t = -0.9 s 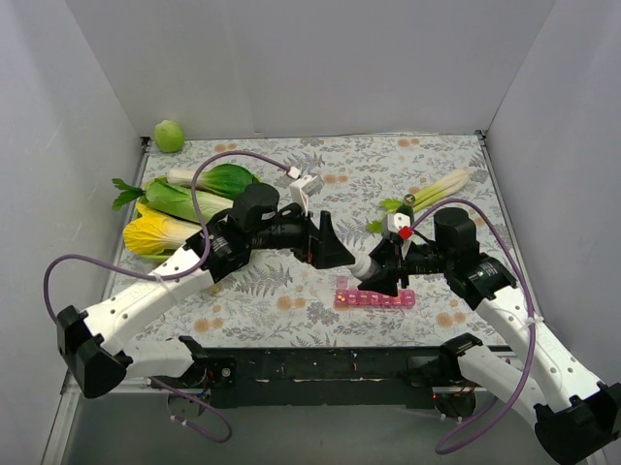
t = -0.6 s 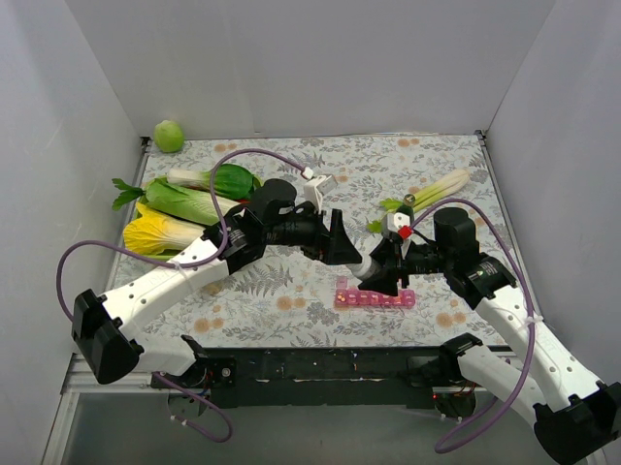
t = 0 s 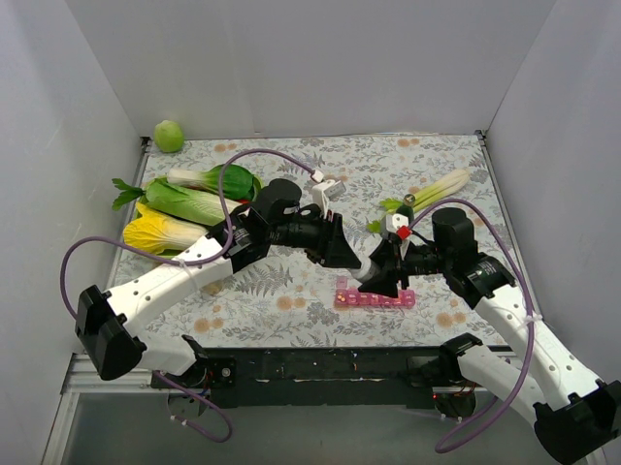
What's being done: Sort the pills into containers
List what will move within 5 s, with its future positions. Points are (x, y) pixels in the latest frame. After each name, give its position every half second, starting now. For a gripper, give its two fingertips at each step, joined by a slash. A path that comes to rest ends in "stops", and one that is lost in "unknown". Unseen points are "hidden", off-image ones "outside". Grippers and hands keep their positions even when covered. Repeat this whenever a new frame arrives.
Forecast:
white pill bottle: (364, 269) (358, 285) (360, 285) (360, 277) (361, 278) (362, 278) (362, 277) (362, 277) (362, 277) (338, 279) (282, 283)
robot's left gripper: (354, 261)/(361, 265) (352, 274)/(350, 287) (329, 240)/(334, 272) (343, 267)/(361, 265) (352, 271)/(360, 271) (353, 271)/(359, 280) (351, 276)/(359, 289) (347, 265)/(356, 277) (350, 268)/(358, 279) (348, 273)/(354, 279) (277, 276)/(288, 276)
robot's right gripper: (357, 286)/(358, 266) (356, 304)/(352, 286) (358, 303)/(353, 284) (357, 293)/(356, 273) (357, 293)/(356, 272) (356, 295)/(354, 275) (356, 296)/(354, 276) (355, 295)/(354, 276) (355, 295)/(354, 276) (356, 300)/(354, 273) (363, 300)/(367, 265)

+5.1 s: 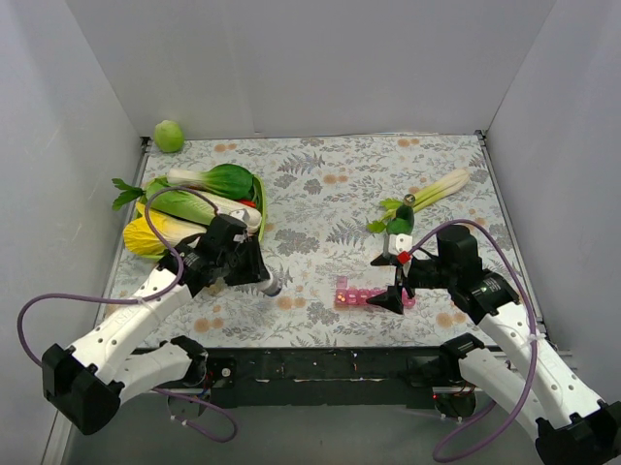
white pill bottle: (268, 284) (243, 281) stops
robot's left gripper: (254, 277)/(267, 275) (229, 277)/(243, 271) (234, 266)/(264, 256) (301, 262)/(313, 261) (329, 272)/(334, 272) (343, 276)/(345, 276) (334, 297)/(335, 297) (344, 261)/(346, 261) (334, 297)/(336, 297) (332, 297)/(333, 297) (302, 241)/(331, 246)
robot's right gripper: (365, 299)/(370, 263) (370, 298)/(375, 262) (382, 320)/(374, 285) (385, 313)/(383, 282) (381, 308)/(379, 292) (380, 306)/(378, 291) (378, 304)/(377, 288) (378, 303)/(377, 287) (378, 302)/(378, 287) (378, 300)/(378, 285) (378, 292)/(381, 259)

